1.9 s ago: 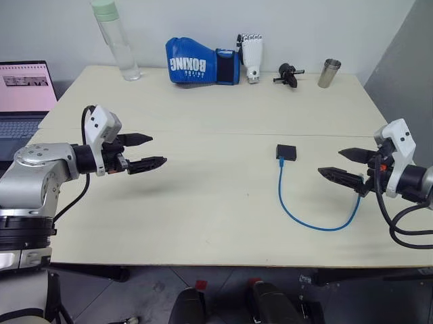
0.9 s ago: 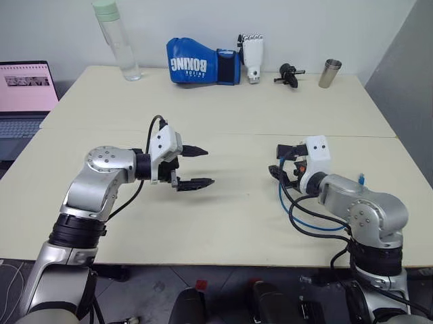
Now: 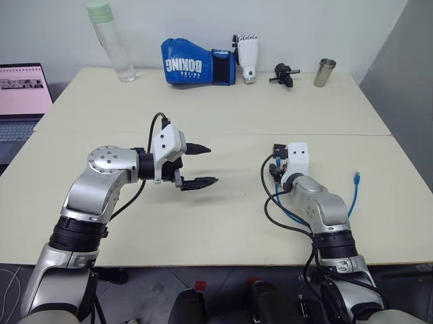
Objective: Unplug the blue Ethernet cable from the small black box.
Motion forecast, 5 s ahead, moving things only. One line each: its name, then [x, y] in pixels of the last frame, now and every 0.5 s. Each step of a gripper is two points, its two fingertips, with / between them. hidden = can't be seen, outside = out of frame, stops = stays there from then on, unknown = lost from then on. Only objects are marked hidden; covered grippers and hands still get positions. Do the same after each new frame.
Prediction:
small black box: [283, 152] [289, 130] [273, 117] [237, 115] [232, 114] [232, 114] [230, 118] [230, 114] stops
blue Ethernet cable: [313, 202] [325, 193] [336, 172] [315, 154] [312, 153] [312, 153] [310, 156] [309, 155] [309, 155] [308, 155] [306, 157]
left gripper: [211, 151]/[219, 180] [206, 135]/[217, 160] [211, 109]/[224, 128] [222, 109]/[236, 126] [228, 111]/[238, 123] [232, 111]/[240, 121] [230, 115]/[238, 124] [230, 110]/[236, 120] stops
right gripper: [284, 163]/[271, 166] [294, 143]/[289, 145] [290, 122]/[288, 128] [256, 115]/[256, 122] [252, 114]/[252, 121] [250, 112]/[251, 122] [274, 82]/[268, 104] [267, 99]/[261, 115] [250, 106]/[245, 124] [249, 113]/[245, 124] [251, 116]/[247, 125]

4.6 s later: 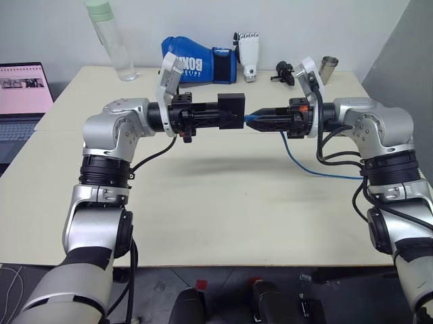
small black box: [231, 111] [230, 112] [231, 112] [230, 112] [232, 113] [225, 120] [224, 125] [207, 123] [185, 118] [170, 132] [168, 138]
blue Ethernet cable: [308, 155] [306, 158] [306, 158] [306, 159] [312, 162] [321, 173] [312, 184] stops
left gripper: [231, 107]/[237, 116] [230, 108]/[237, 117] [231, 108]/[237, 117] [230, 108]/[237, 117] [232, 108]/[238, 118] [225, 116]/[232, 126] [224, 121]/[231, 131] [206, 118]/[213, 127] [184, 114]/[191, 122] [166, 125]/[174, 133] [155, 126]/[169, 138]
right gripper: [249, 115]/[246, 124] [251, 116]/[247, 126] [248, 117]/[244, 126] [247, 116]/[244, 123] [255, 118]/[253, 123] [285, 134]/[283, 138] [288, 149]/[285, 152] [280, 144]/[273, 155] [272, 134]/[258, 155] [273, 139]/[257, 161] [287, 141]/[270, 162]

